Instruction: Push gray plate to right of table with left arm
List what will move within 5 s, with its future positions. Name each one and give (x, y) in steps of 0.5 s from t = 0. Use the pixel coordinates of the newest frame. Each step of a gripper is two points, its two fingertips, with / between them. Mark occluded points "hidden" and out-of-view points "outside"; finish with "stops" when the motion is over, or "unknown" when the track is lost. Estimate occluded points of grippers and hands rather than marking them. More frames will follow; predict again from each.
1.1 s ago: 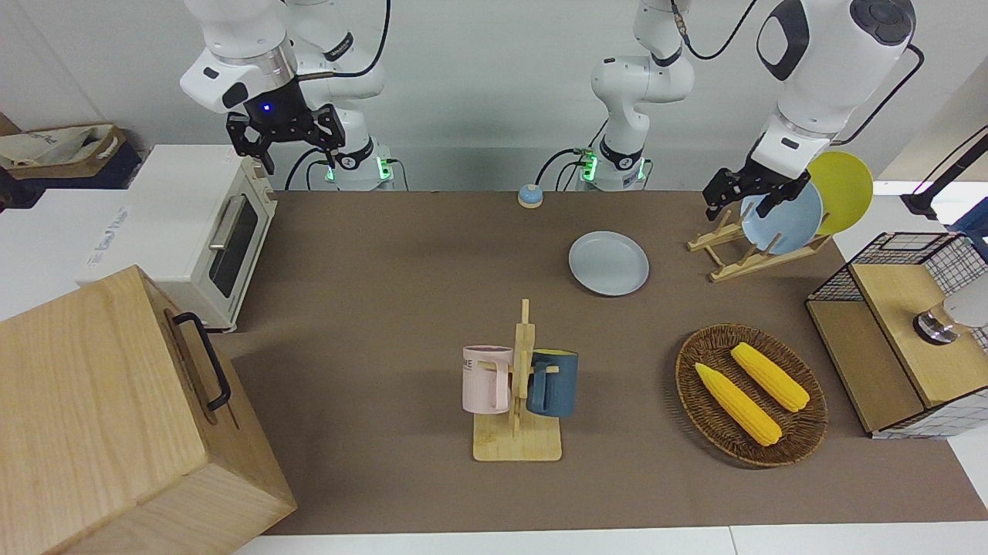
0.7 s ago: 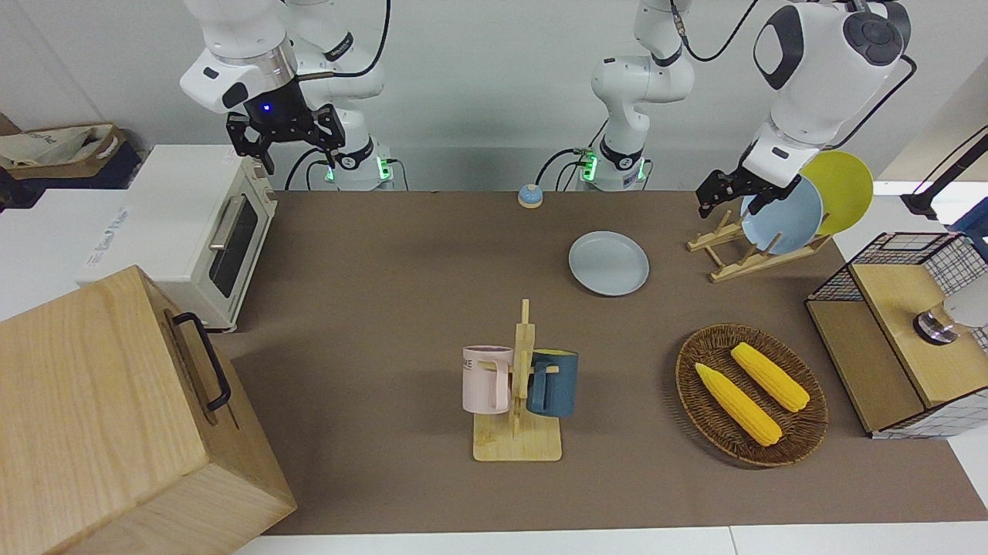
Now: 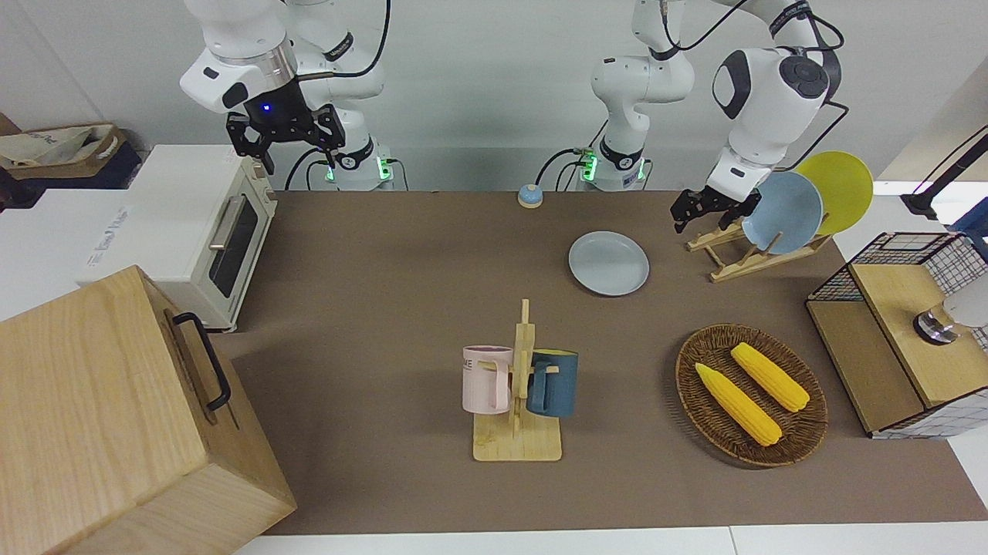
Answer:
gray plate: (608, 264) (608, 264) (608, 264) (608, 264) (608, 264) (608, 265) (607, 266) (587, 269) (544, 274) (494, 272) (469, 271)
right gripper: (679, 233)/(722, 230) (654, 255)/(694, 251) (645, 259)/(685, 254) (632, 263)/(670, 260) (634, 268)/(658, 266) (636, 268)/(651, 267) (637, 268)/(645, 267) (618, 269)/(623, 267) (575, 269)/(580, 268) (524, 265)/(528, 264) (499, 265)/(504, 263)

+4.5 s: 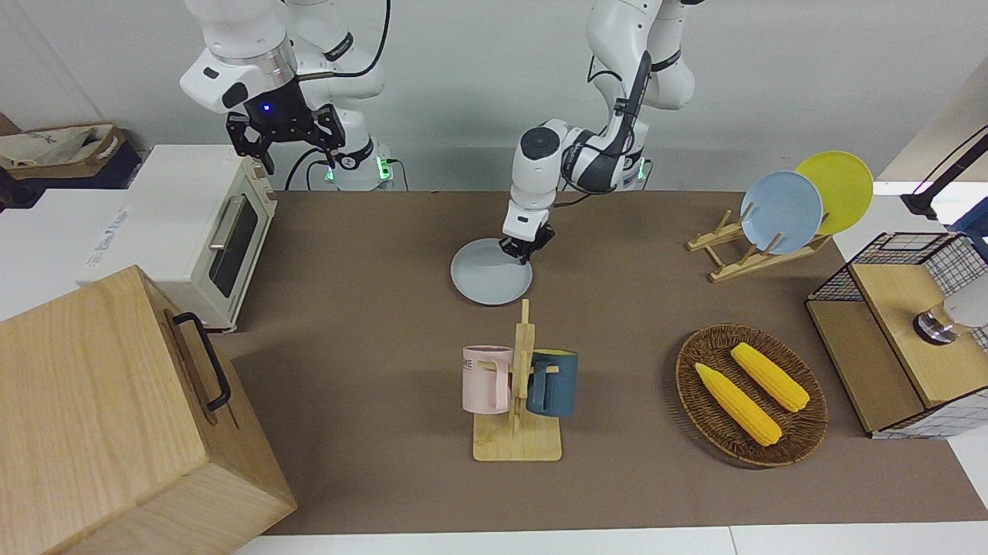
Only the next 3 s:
gray plate: (491, 271) (468, 271) (445, 271) (429, 271) stops
right gripper: (520, 265)/(525, 264) (497, 265)/(502, 262) (474, 264)/(480, 261) (457, 264)/(471, 258) (454, 265)/(491, 250) (499, 242)/(542, 229) (588, 214)/(636, 202)

